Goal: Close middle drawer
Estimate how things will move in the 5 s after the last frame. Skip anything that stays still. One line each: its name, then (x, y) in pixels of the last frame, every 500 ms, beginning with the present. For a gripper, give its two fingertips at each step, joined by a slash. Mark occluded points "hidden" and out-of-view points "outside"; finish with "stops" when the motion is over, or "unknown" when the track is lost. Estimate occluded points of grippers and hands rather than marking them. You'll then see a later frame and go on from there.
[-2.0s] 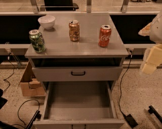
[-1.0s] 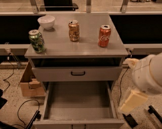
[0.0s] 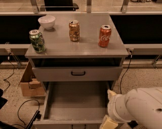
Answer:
gray drawer with black handle: (79, 107) (79, 107) (79, 107) (79, 107) (79, 107) (79, 102) (78, 100) (78, 98) (78, 96) (78, 95) (78, 93)
robot gripper: (108, 91)/(101, 128) (105, 108)/(100, 128) (104, 128)/(99, 128) (102, 128)/(98, 128) (98, 128)/(96, 128) (93, 127)/(93, 128) (91, 127)/(91, 128) (90, 124)/(91, 127) (88, 121)/(91, 124) (89, 117)/(92, 120) (93, 107)/(96, 110)

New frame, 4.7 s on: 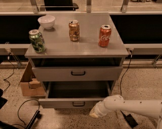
gray drawer with black handle: (78, 94) (78, 92) (78, 89) (78, 89) (78, 89) stops
robot gripper: (90, 114)/(93, 117) (94, 106)/(97, 109) (96, 104)/(98, 106) (99, 99)/(101, 102) (99, 98)/(102, 101) (99, 99)/(101, 101) (99, 99)/(101, 102) (100, 97)/(98, 104) (100, 97)/(97, 105) (100, 97)/(97, 106) (96, 104)/(99, 106)

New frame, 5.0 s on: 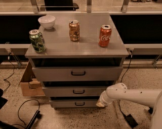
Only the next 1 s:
robot gripper: (96, 104)/(99, 106) (100, 109)/(103, 111) (107, 116)/(111, 119)

